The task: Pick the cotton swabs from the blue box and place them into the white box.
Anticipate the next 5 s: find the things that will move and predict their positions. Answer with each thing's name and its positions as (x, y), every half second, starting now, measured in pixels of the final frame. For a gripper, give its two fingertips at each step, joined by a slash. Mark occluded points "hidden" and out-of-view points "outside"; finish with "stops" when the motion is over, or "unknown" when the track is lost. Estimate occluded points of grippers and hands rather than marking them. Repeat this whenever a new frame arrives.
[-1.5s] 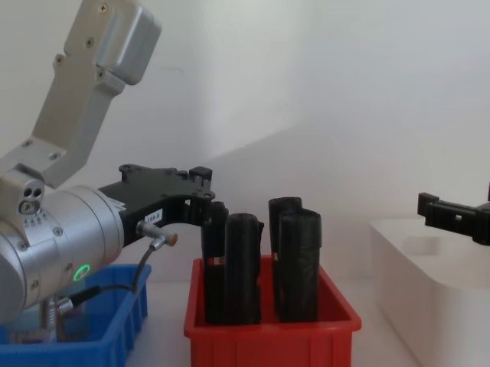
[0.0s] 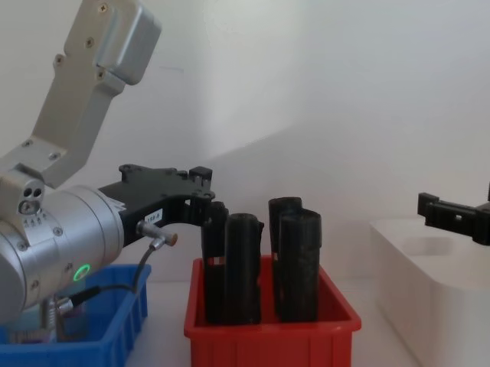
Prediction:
left gripper: (197, 174)/(207, 177) (197, 174)/(207, 177) (197, 174)/(207, 177) (197, 174)/(207, 177) (197, 174)/(207, 177) (197, 174)/(207, 177) (197, 174)/(207, 177) (197, 174)/(207, 177) (197, 174)/(207, 177) (194, 172)/(211, 178) (187, 169)/(222, 181)
right gripper: (424, 204)/(488, 192) (389, 196)/(449, 182) (354, 188)/(407, 173) (330, 198)/(380, 183) (314, 220)/(362, 205) (297, 242)/(345, 228) (309, 248)/(335, 232) (296, 255)/(315, 237) (288, 252)/(311, 234) (284, 246)/(307, 230) (285, 239)/(304, 226)

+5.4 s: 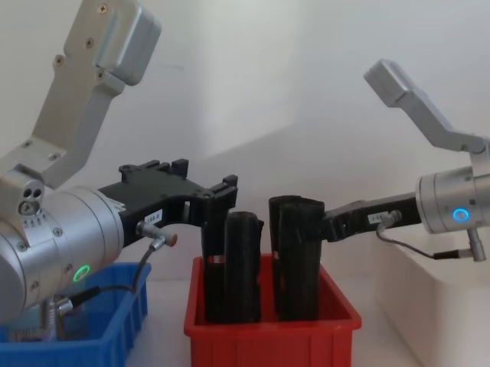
black garbage bag roll: (301, 268) (324, 219) (373, 170) (429, 150) (455, 192) (481, 235) (486, 260) (476, 274) (466, 289) stops
left gripper: (181, 167)/(231, 184) (171, 164)/(241, 188) (171, 164)/(241, 188) (171, 164)/(241, 188) (171, 164)/(241, 188) (171, 164)/(241, 188) (161, 162)/(230, 187) (135, 157)/(203, 184) (110, 152)/(176, 181) (51, 185)/(113, 217) (18, 222)/(77, 258)
right gripper: (286, 233)/(302, 222) (311, 183)/(325, 171) (358, 135)/(372, 124) (413, 117)/(429, 109) (441, 150)/(455, 143) (469, 183)/(481, 177) (477, 200)/(488, 193) (477, 204)/(488, 196) (477, 208)/(488, 200) stops

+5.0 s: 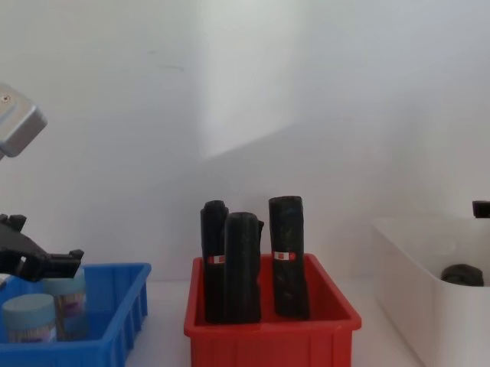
left gripper: (18, 222)/(77, 258) (8, 238)/(63, 274) (1, 256)/(51, 293) (4, 266)/(53, 301) (0, 267)/(48, 301) (0, 256)/(45, 289) (0, 247)/(50, 275) (4, 251)/(55, 281) (8, 267)/(58, 299) (10, 280)/(58, 315) (12, 288)/(56, 321)

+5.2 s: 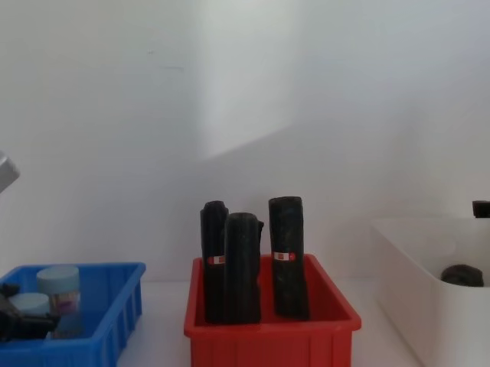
cotton swab jar with blue lid: (29, 334) (32, 335) (35, 333) (43, 323) (53, 295) (61, 251) (80, 192) (99, 133) (123, 122) (150, 114) (159, 113)
left gripper: (14, 291)/(54, 321) (16, 293)/(52, 320) (19, 292)/(55, 318) (27, 283)/(64, 307) (34, 256)/(72, 277) (39, 208)/(79, 228) (53, 150)/(95, 168) (67, 91)/(111, 108) (91, 79)/(136, 96) (117, 70)/(162, 87) (128, 68)/(173, 86)
right gripper: (477, 209)/(488, 200) (477, 209)/(488, 200) (477, 209)/(488, 200) (477, 209)/(488, 200) (477, 209)/(488, 200) (467, 203)/(487, 193) (443, 190)/(478, 176) (419, 177)/(469, 159) (387, 172)/(434, 153) (356, 170)/(399, 151) (310, 168)/(346, 151)

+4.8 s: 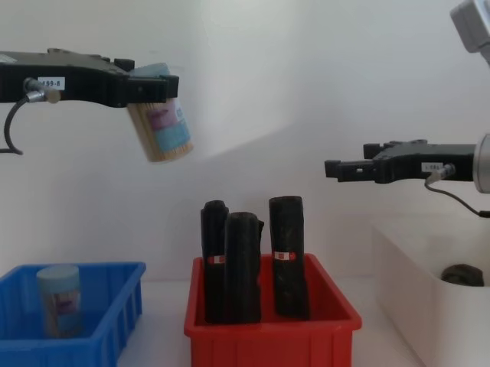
cotton swab jar with blue lid: (158, 113) (161, 112) (159, 113) (161, 117) (164, 122) (160, 122) (153, 124) (150, 127) (158, 123) (170, 119) (179, 117)
left gripper: (127, 68)/(172, 86) (129, 67)/(175, 86) (127, 69)/(173, 86) (129, 72)/(175, 89) (132, 76)/(177, 94) (127, 77)/(173, 95) (120, 79)/(167, 96) (117, 82)/(164, 99) (126, 78)/(173, 95) (137, 74)/(185, 92) (145, 73)/(192, 91)
right gripper: (330, 169)/(369, 151) (281, 167)/(312, 150) (233, 184)/(257, 159) (212, 199)/(233, 162) (194, 194)/(213, 148) (177, 190)/(194, 144) (160, 170)/(181, 129) (154, 158)/(177, 123) (151, 153)/(181, 120) (152, 155)/(188, 118) (155, 155)/(192, 119)

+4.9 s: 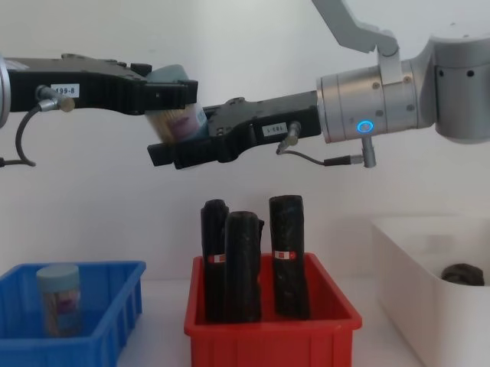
cotton swab jar with blue lid: (178, 117) (179, 117) (180, 117) (183, 117) (210, 115) (255, 115) (307, 118) (331, 121) (389, 124) (445, 132) (466, 156)
right gripper: (155, 155)/(192, 119) (155, 154)/(192, 120) (156, 154)/(193, 120) (160, 154)/(196, 120) (188, 150)/(222, 118) (234, 148)/(267, 117) (287, 148)/(319, 119) (311, 150)/(343, 122) (366, 152)/(401, 127) (418, 158)/(456, 136) (438, 178)/(479, 160)

